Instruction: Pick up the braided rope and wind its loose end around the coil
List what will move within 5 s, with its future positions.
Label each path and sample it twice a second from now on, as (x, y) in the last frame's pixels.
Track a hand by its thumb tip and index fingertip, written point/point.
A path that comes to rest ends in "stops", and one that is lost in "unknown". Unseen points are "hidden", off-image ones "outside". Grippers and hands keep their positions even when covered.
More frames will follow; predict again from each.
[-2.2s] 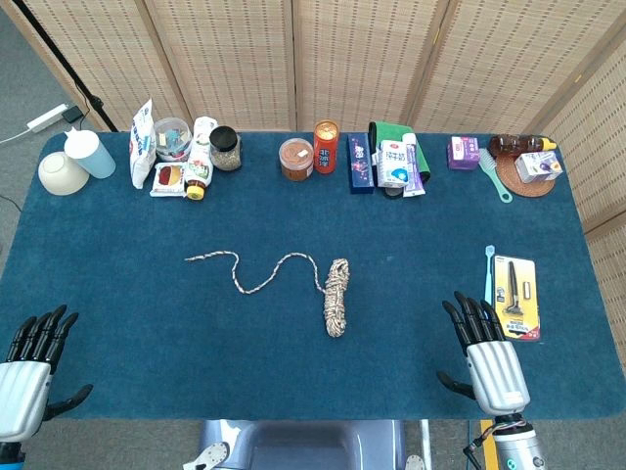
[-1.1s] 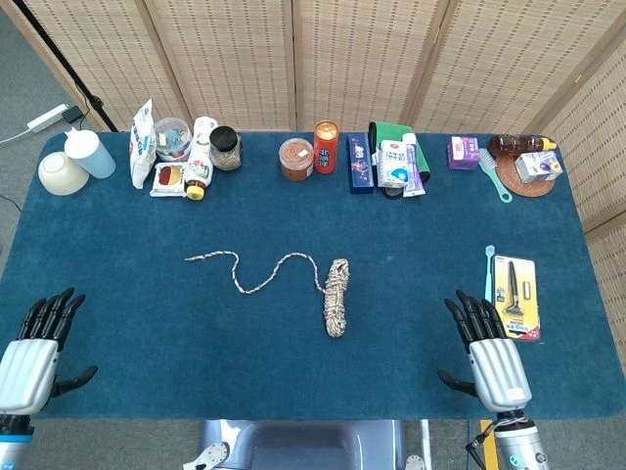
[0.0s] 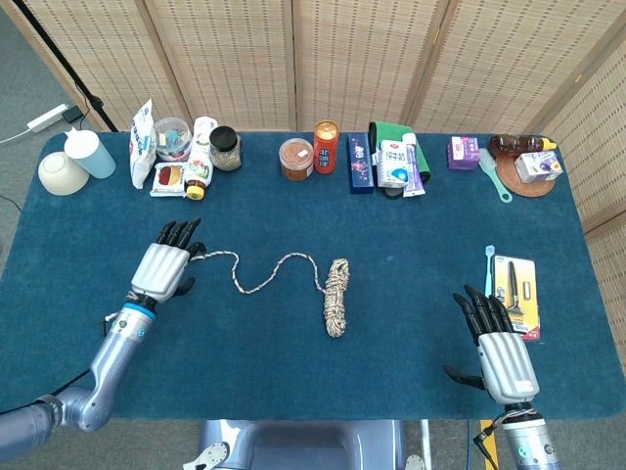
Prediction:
left robot hand: (194, 279)/(204, 251) (211, 264)/(221, 241) (224, 261)/(233, 242) (231, 258)/(236, 246) (233, 257)/(238, 249) (234, 255)/(238, 251) (236, 255)/(239, 252) (234, 256)/(237, 253) (224, 252)/(227, 249) (201, 253)/(204, 249) (174, 252)/(176, 247)
right robot hand: (444, 367)/(454, 294) (442, 362)/(452, 291) (446, 358)/(457, 287) (448, 355)/(460, 285) (448, 355)/(460, 285) (448, 355)/(460, 285) (448, 355)/(460, 285) (448, 355)/(460, 285) (446, 358)/(457, 286) (420, 354)/(420, 283) (381, 345)/(371, 275)

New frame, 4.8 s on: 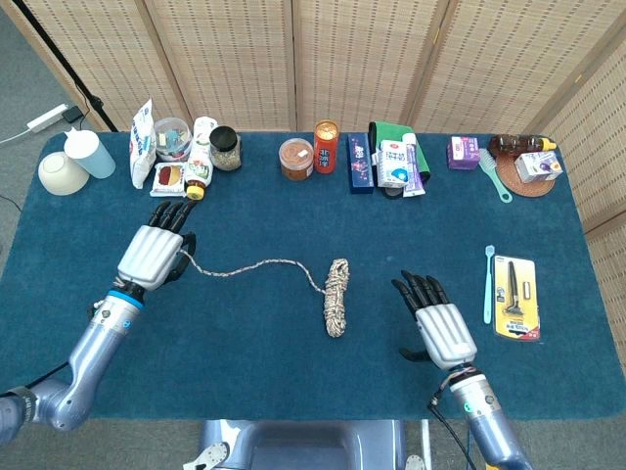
braided rope coil: (311, 288) (307, 291) (308, 290) (309, 287) (315, 279) (317, 281) (316, 280) (313, 274) (311, 273) (299, 286) (292, 299)
left robot hand: (186, 255)/(189, 251) (156, 248)/(156, 242) (159, 244)/(160, 238) (157, 243)/(157, 238) (161, 250)/(162, 245) (166, 253)/(166, 247) (160, 250)/(161, 244) (158, 249)/(159, 243) (160, 244)/(160, 238) (184, 197)/(186, 191) (206, 153)/(209, 147)
right robot hand: (400, 351)/(392, 280) (352, 338)/(340, 267) (325, 326)/(319, 258) (336, 318)/(333, 258) (367, 292)/(365, 238) (364, 291)/(358, 239) (364, 293)/(359, 254) (359, 289)/(356, 262) (357, 289)/(353, 263) (338, 309)/(331, 284) (327, 329)/(318, 303)

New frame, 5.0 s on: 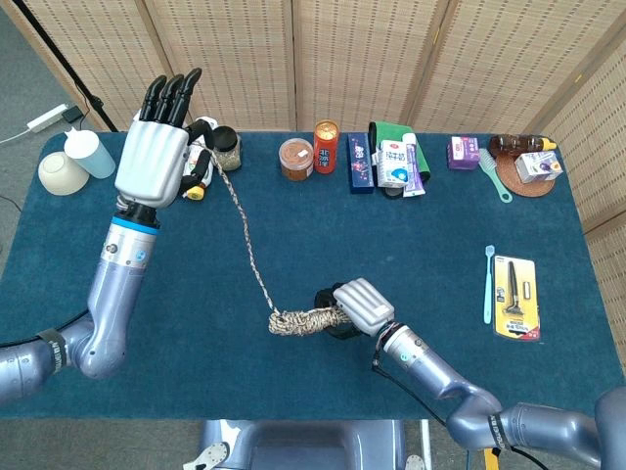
braided rope coil: (292, 299) (290, 304) (294, 288) (314, 247) (333, 230) (339, 231) (343, 236) (334, 251) (320, 270) (303, 282) (290, 295)
left robot hand: (206, 153)/(209, 147) (219, 158)/(222, 153) (226, 191)/(229, 186) (220, 228)/(223, 223) (219, 262)/(223, 257) (231, 286)/(236, 283) (249, 295)/(254, 290) (277, 272)/(281, 267) (309, 237)/(311, 231) (316, 214)/(317, 208) (302, 217)/(304, 211)
right robot hand: (327, 329)/(318, 303) (319, 338)/(311, 311) (317, 317)/(316, 289) (328, 273)/(333, 249) (345, 249)/(354, 226) (353, 248)/(363, 227) (355, 253)/(364, 232) (346, 269)/(352, 246) (331, 292)/(335, 267) (315, 309)/(315, 281) (300, 325)/(299, 293)

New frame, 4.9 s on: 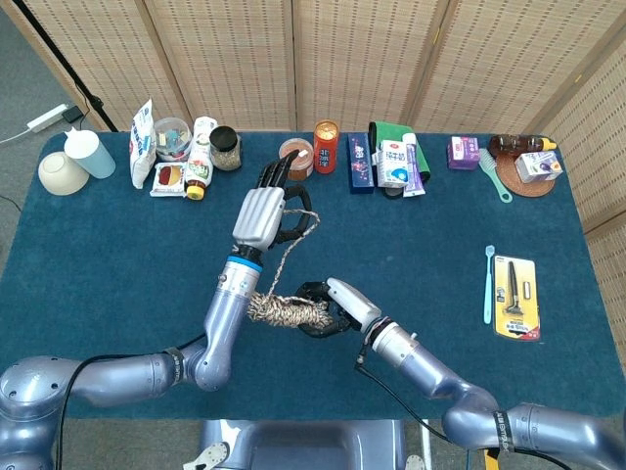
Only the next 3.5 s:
braided rope coil: (291, 297) (287, 290) (289, 276) (308, 245) (333, 219) (343, 214) (342, 218) (342, 222)
left robot hand: (306, 215)/(308, 210) (287, 222)/(289, 217) (277, 237)/(279, 232) (264, 251)/(267, 246) (251, 257)/(254, 252) (249, 258)/(252, 254) (251, 261)/(255, 236) (253, 265)/(260, 209)
right robot hand: (300, 327)/(298, 295) (301, 316)/(302, 285) (303, 298)/(307, 269) (320, 265)/(328, 241) (344, 237)/(355, 217) (356, 230)/(368, 211) (356, 233)/(367, 214) (356, 237)/(367, 216)

